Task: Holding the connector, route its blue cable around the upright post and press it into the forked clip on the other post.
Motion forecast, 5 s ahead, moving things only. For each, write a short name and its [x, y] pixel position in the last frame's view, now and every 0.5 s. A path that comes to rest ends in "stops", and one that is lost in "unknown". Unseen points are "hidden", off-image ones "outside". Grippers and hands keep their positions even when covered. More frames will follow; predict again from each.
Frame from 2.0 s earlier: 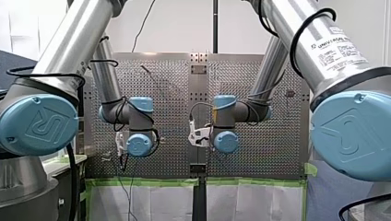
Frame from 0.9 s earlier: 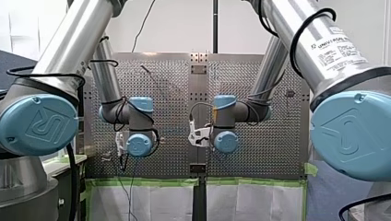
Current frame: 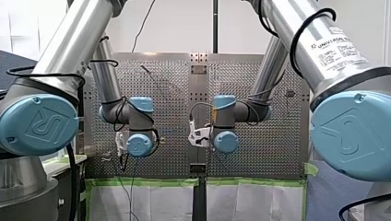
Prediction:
robot's left gripper: [154, 135] [154, 135] [154, 135] [154, 135] [154, 135] [154, 135] [154, 135] [153, 135] [151, 142] stops
robot's right gripper: [210, 130] [210, 130] [210, 130] [210, 130] [210, 130] [210, 130] [210, 130] [210, 130] [210, 130] [208, 134] [209, 143]

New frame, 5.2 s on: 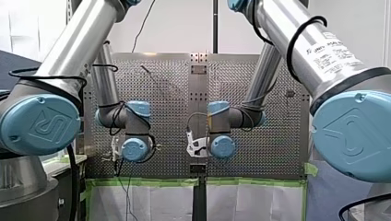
blue cable with connector: [129, 179] [129, 169] [130, 158] [130, 147] [130, 136] [127, 131] [123, 126] [126, 129] [127, 132] [129, 136] [131, 139]
robot's left gripper: [150, 142] [147, 128] [142, 107] [139, 83] [131, 57] [123, 38] [120, 46] [126, 56] [129, 64] [131, 71] [136, 77]
robot's right gripper: [209, 143] [206, 123] [203, 96] [201, 80] [199, 69] [196, 59] [191, 60] [192, 67] [194, 70] [195, 72] [197, 82]

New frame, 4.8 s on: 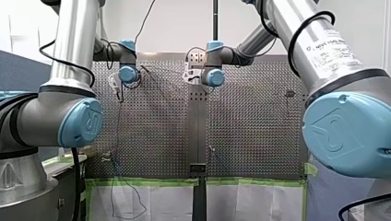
blue cable with connector: [131, 137] [133, 140] [135, 140] [138, 140] [141, 138] [143, 137] [146, 136] [148, 136] [149, 137] stops
robot's left gripper: [135, 76] [134, 78] [131, 80] [134, 90] stops
robot's right gripper: [196, 76] [197, 94] [196, 108] [196, 121] [201, 132] [200, 155] [212, 171] [221, 188] [227, 211] [232, 202] [234, 192]

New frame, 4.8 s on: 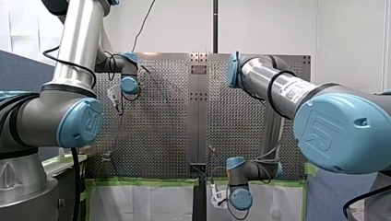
robot's left gripper: [134, 89] [133, 90] [133, 90] [133, 90] [133, 90] [132, 90] [133, 90] [127, 93] [124, 96] [123, 95] [126, 92]
robot's right gripper: [233, 195] [235, 186] [232, 167] [235, 148] [236, 154] [237, 160] stops

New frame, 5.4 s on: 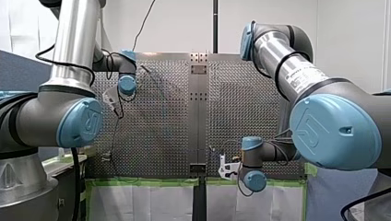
robot's left gripper: [127, 91] [125, 91] [129, 89] [127, 85] [127, 84] [124, 61] [129, 39] [140, 44] [139, 41] [137, 49] [139, 56]

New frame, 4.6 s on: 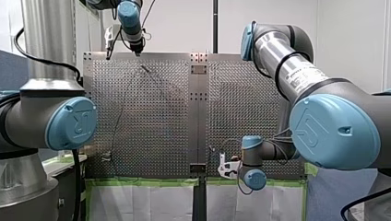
robot's left gripper: [138, 50] [140, 56] [136, 58] [132, 57] [135, 56] [146, 55] [160, 58] [165, 70] [163, 77] [161, 77] [160, 82]

